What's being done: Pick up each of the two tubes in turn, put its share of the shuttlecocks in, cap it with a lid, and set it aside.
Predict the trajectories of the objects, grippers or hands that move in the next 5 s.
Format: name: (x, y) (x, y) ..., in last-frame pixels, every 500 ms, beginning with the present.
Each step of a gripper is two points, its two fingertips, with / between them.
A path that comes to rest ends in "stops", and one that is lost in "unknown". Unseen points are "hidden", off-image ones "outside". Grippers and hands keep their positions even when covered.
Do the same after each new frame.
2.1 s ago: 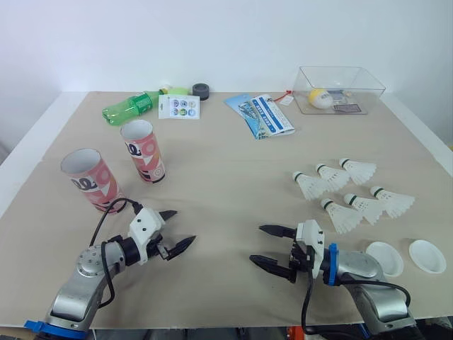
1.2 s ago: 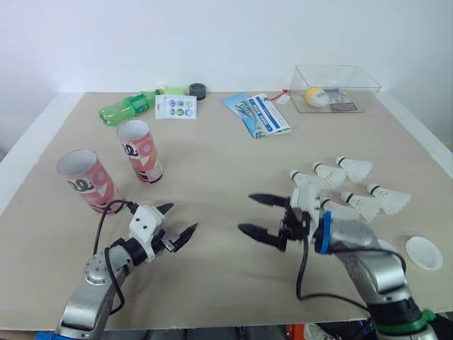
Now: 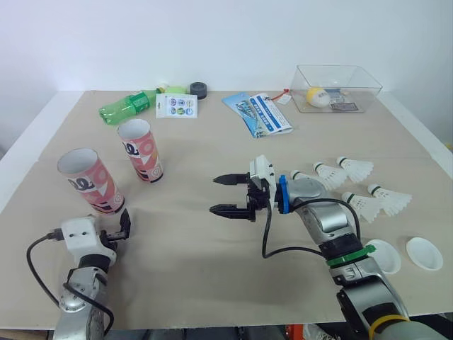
pink patterned tube: (93, 181) (87, 180) (89, 179) (102, 181) (160, 194) (207, 200) (229, 196) (241, 194) (245, 196) (247, 198) (248, 194)
white shuttlecock: hidden hidden hidden hidden hidden (343, 215) (343, 215) (343, 215) (345, 216) (345, 213) (346, 190)
left gripper: (91, 215)/(126, 208) (87, 198)/(120, 195) (92, 191)/(125, 193) (104, 191)/(131, 196) (157, 202)/(174, 217) (199, 209)/(204, 231) (217, 206)/(218, 227) (228, 204)/(229, 224) (232, 205)/(232, 227) (233, 206)/(232, 229) (234, 203)/(233, 225)
right gripper: (213, 180)/(210, 209) (216, 180)/(212, 210) (217, 180)/(213, 209) (219, 179)/(214, 210) (231, 177)/(224, 208) (272, 175)/(258, 205) (323, 199)/(300, 220) (352, 220)/(322, 232) (356, 221)/(323, 226) (346, 218)/(328, 219) (344, 199)/(338, 200)

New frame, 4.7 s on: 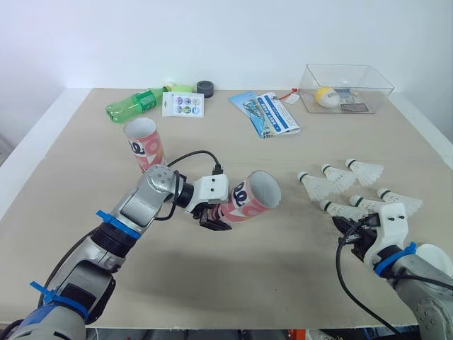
pink patterned tube: (247, 198) (248, 192) (249, 186) (249, 179) (250, 175) (246, 175) (248, 175) (251, 176) stops
white shuttlecock: (343, 211) (349, 176) (334, 157) (290, 162) (268, 165) (261, 168) hidden hidden hidden hidden hidden
white shuttlecock: (311, 184) (311, 184) (311, 184) (311, 184) (311, 184) (311, 184) (311, 184) (311, 183) (308, 179) (309, 157) (304, 140)
left gripper: (234, 206)/(233, 228) (234, 201)/(233, 223) (234, 195)/(233, 216) (234, 187)/(232, 209) (234, 185)/(232, 206) (231, 183)/(229, 205) (232, 183)/(230, 204) (234, 185)/(232, 206) stops
right gripper: (339, 217)/(333, 217) (347, 186)/(341, 188) (337, 168)/(331, 172) (301, 168)/(292, 176) (274, 145)/(271, 176) (304, 156)/(292, 189) (321, 184)/(297, 198) (314, 186)/(287, 193) (304, 181)/(291, 184) (304, 163)/(299, 165) (310, 149)/(302, 154)

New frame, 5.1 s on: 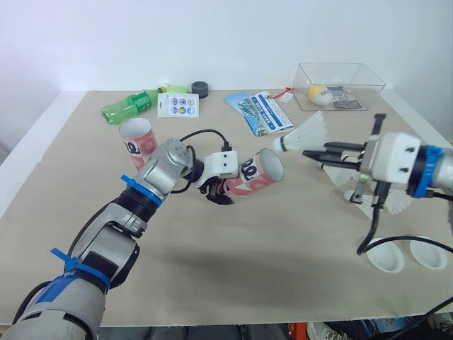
white shuttlecock: (303, 137) (276, 159) (266, 169) (266, 170) (266, 171) (266, 171) (264, 170) hidden hidden hidden hidden
white shuttlecock: (370, 207) (370, 207) (370, 207) (370, 207) (370, 207) (371, 205) (360, 152) (317, 146) (293, 140) (288, 149) (268, 168)
right gripper: (311, 147)/(302, 152) (298, 140)/(289, 174) (318, 156)/(303, 192) (362, 188)/(336, 208) (389, 205)/(355, 214) (371, 206)/(359, 208) (355, 161)/(348, 163) (317, 152)/(308, 159) (299, 146)/(289, 156) (295, 154)/(285, 164) (287, 123)/(284, 169)

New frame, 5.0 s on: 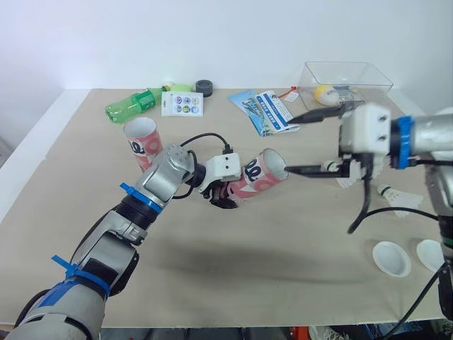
pink patterned tube: (256, 176) (255, 176) (255, 177) (255, 177) (252, 175) (254, 181) (261, 189) (268, 193) (267, 195) (269, 196) (269, 193)
white shuttlecock: (268, 168) hidden hidden (267, 170) (262, 166) (259, 169) (263, 176) (270, 180) (270, 182) (271, 185) (272, 181)
white round lid: (387, 258) (387, 258) (387, 258) (387, 258) (387, 258) (387, 258) (387, 258) (387, 258) (389, 255) (386, 251) (360, 217)
left gripper: (240, 186)/(238, 207) (240, 186)/(238, 207) (240, 186)/(238, 207) (240, 186)/(238, 208) (240, 186)/(240, 207) (248, 191)/(253, 211) (260, 198)/(269, 218) (267, 202)/(277, 222) stops
right gripper: (287, 123)/(284, 169) (270, 145)/(269, 173) (254, 166)/(254, 177) (258, 163)/(259, 167) (293, 137)/(293, 142) (339, 169)/(332, 185) (371, 222)/(360, 250) (380, 245)/(373, 277) (383, 250)/(378, 283) (381, 258)/(378, 269) (358, 227)/(356, 233)

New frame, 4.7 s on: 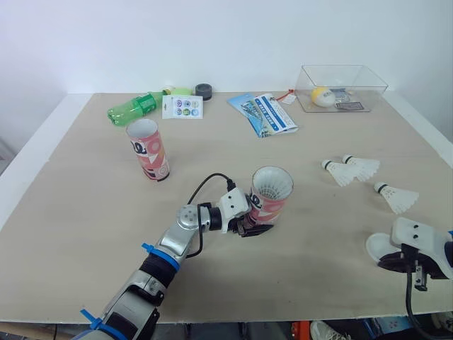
pink patterned tube: (269, 197) (269, 190) (268, 183) stops
white shuttlecock: (272, 186) (272, 177) (272, 169) (271, 170) (270, 171) hidden hidden hidden hidden hidden hidden
white round lid: (385, 249) (344, 196) (303, 142) (277, 145) (274, 156) (273, 158) (273, 158) (272, 160) (273, 162) (272, 164) (270, 164)
left gripper: (265, 205)/(274, 225) (265, 199)/(274, 219) (264, 193)/(273, 213) (264, 193)/(273, 213) stops
right gripper: (380, 259)/(377, 264) (343, 207)/(342, 212) (306, 155)/(308, 161) (285, 157)/(287, 161) (284, 167)/(286, 171) (283, 169)/(286, 174) (284, 169)/(287, 173) (283, 172)/(286, 176) (284, 173)/(287, 177) (279, 160)/(292, 177) (276, 141)/(281, 155)

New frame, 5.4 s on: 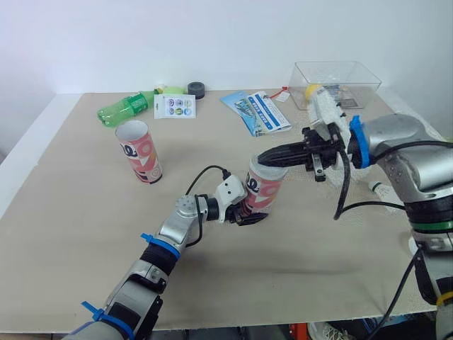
pink patterned tube: (264, 185) (262, 185) (261, 185) (259, 186) (259, 186) (260, 186) (261, 186) (262, 187) (260, 188) (258, 187) (253, 183)
white round lid: (268, 166) (265, 166) (264, 167) (262, 167) (261, 168) (263, 168) (264, 168) (266, 168) (263, 169) (262, 169) (258, 164)
left gripper: (260, 195)/(268, 215) (259, 195)/(268, 215) (259, 195)/(268, 215) (258, 195)/(267, 215) (258, 195)/(267, 215) (258, 195)/(267, 215) (255, 195)/(264, 216) (238, 193)/(249, 217) (225, 196)/(238, 222) (220, 197)/(235, 224) (217, 199)/(232, 226)
right gripper: (258, 157)/(258, 161) (254, 161)/(254, 165) (253, 163)/(253, 167) (250, 163)/(250, 168) (248, 164)/(248, 169) (273, 137)/(270, 149) (295, 121)/(289, 140) (282, 168)/(271, 191) (269, 201)/(252, 224) (264, 199)/(246, 221) (256, 194)/(236, 214)

